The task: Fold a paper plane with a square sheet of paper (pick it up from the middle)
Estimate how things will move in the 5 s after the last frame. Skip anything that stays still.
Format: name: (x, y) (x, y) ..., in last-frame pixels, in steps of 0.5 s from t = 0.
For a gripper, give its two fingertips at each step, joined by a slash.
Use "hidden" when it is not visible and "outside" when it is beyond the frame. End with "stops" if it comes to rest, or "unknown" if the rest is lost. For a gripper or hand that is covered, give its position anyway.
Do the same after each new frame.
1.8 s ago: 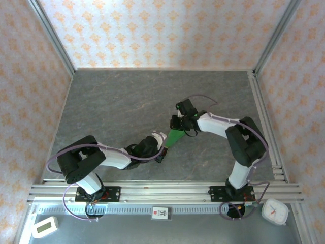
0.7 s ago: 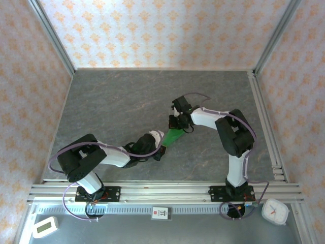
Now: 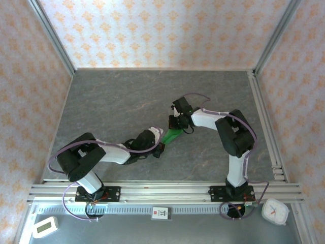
robot's right gripper: (171, 126)/(171, 126) (171, 126)/(171, 126) (180, 120)/(180, 120) (176, 124)/(176, 124) (174, 127)/(174, 127) (174, 127)/(174, 127) (174, 127)/(174, 127) (173, 127)/(173, 127) (173, 127)/(173, 127) (173, 126)/(173, 126) (175, 123)/(181, 122)

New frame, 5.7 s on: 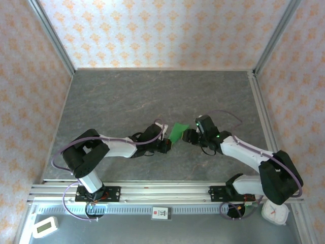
robot's right gripper: (185, 136)/(193, 139) (180, 136)/(188, 138) (178, 122)/(184, 123) (177, 126)/(178, 126) (178, 120)/(180, 120) (185, 133)/(189, 135) (181, 140)/(184, 141) (177, 139)/(180, 140) (176, 139)/(178, 140) (174, 138)/(176, 139) (173, 139)/(175, 139)

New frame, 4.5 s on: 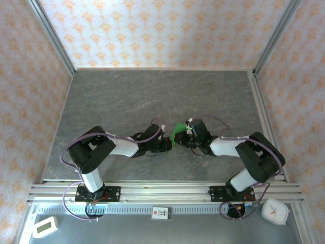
robot's left gripper: (172, 145)/(172, 145) (172, 145)/(172, 145) (166, 141)/(171, 140) (176, 145)/(176, 145) (174, 146)/(174, 146) (169, 146)/(169, 146) (177, 146)/(177, 146) (170, 146)/(170, 147) (165, 147)/(166, 147) (159, 149)/(159, 149) (173, 138)/(173, 138)

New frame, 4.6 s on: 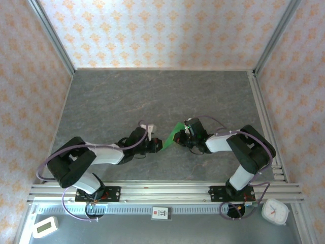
robot's left gripper: (163, 144)/(163, 144) (173, 140)/(174, 140) (173, 140)/(174, 140) (169, 143)/(169, 143) (168, 144)/(168, 144) (162, 147)/(162, 147) (157, 150)/(157, 150) (169, 145)/(169, 145) (165, 142)/(165, 142) stops

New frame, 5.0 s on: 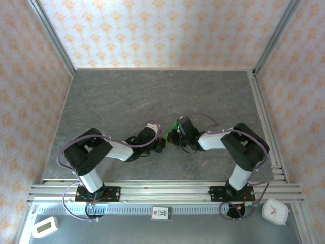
green folded paper: (171, 132) (171, 130) (172, 128) (176, 125) (180, 121) (183, 118) (180, 122) (172, 130) (169, 133) stops
robot's left gripper: (165, 141)/(165, 141) (165, 141)/(165, 141) (165, 141)/(165, 141) (165, 140)/(165, 140) (165, 141)/(166, 141) (165, 140)/(165, 140) (167, 139)/(168, 139) (172, 134)/(172, 134) (168, 140)/(168, 140) stops
robot's right gripper: (168, 138)/(168, 138) (169, 135)/(169, 135) (172, 130)/(172, 130) (176, 126)/(176, 126) (185, 119)/(185, 119) (190, 115)/(190, 115) (189, 118)/(189, 118) (175, 130)/(175, 130) (172, 131)/(173, 132) (178, 127)/(180, 128) (182, 125)/(184, 126)

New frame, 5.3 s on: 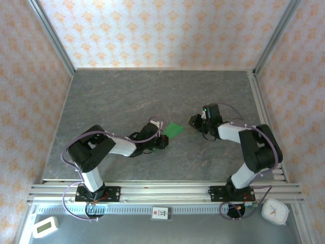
green folded paper: (169, 133) (169, 133) (169, 133) (173, 137) (177, 139) (179, 140) (175, 135) (166, 131) (162, 133) (165, 134) (169, 136)
robot's left gripper: (168, 140)/(169, 140) (162, 120)/(166, 120) (158, 129)/(162, 129) (165, 134)/(168, 135) (173, 139)/(176, 139) (177, 140)/(179, 140) (177, 137)/(178, 137) (164, 123)/(165, 123) (159, 130)/(160, 130) (155, 130)/(163, 132) (162, 131)/(169, 133)
robot's right gripper: (190, 122)/(192, 123) (187, 135)/(188, 136) (185, 140)/(185, 140) (184, 140)/(184, 140) (183, 139)/(183, 139) (183, 139)/(183, 139) (182, 138)/(182, 138) (182, 136)/(182, 136) (181, 142)/(181, 142) stops

